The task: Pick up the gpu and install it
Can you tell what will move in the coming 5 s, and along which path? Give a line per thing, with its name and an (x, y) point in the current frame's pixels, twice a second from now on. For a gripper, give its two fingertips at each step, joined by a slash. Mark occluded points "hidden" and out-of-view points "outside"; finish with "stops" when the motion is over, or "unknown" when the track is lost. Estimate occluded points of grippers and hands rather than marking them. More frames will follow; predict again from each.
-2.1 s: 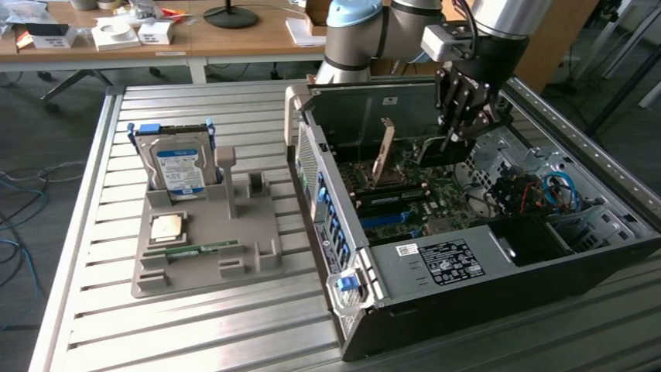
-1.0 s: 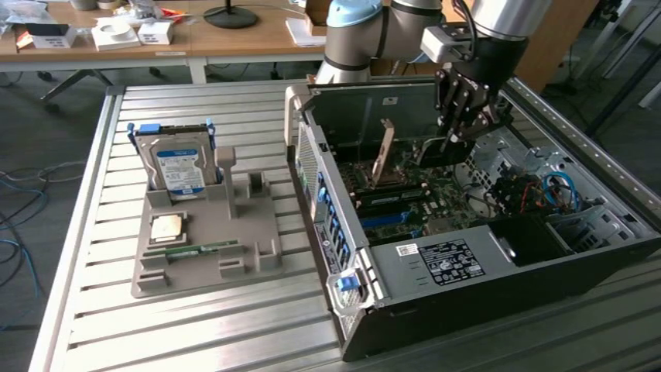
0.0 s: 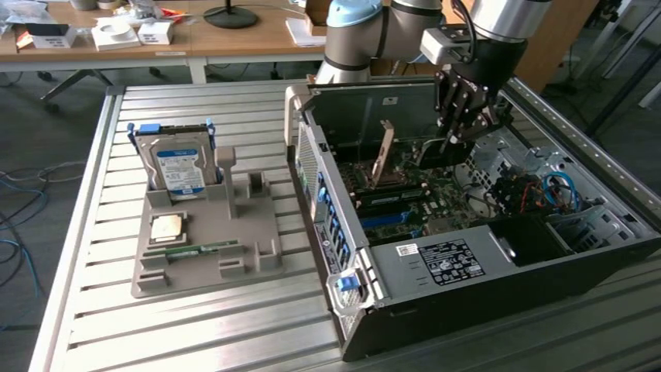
graphics card with metal bracket: (422, 154) (422, 155) (421, 157) (420, 159) (418, 162) (416, 167) (415, 171) stops
gripper: (441, 143)/(447, 150) (441, 144)/(446, 151) (441, 145)/(446, 152) (440, 147)/(445, 154) (439, 150)/(444, 157) (437, 154)/(442, 161) (436, 158)/(440, 165) (435, 160)/(440, 166) (435, 160)/(440, 167) stops

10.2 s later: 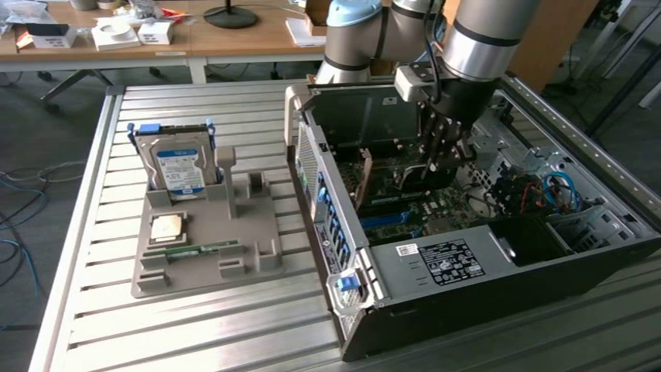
graphics card with metal bracket: (401, 181) (401, 182) (402, 184) (403, 185) (399, 186) (397, 186) (395, 187) (394, 189) stops
gripper: (424, 169)/(428, 176) (425, 170)/(429, 178) (427, 173)/(431, 181) (426, 174)/(430, 181) (423, 175)/(427, 182) (421, 175)/(425, 183) (419, 177)/(423, 185) stops

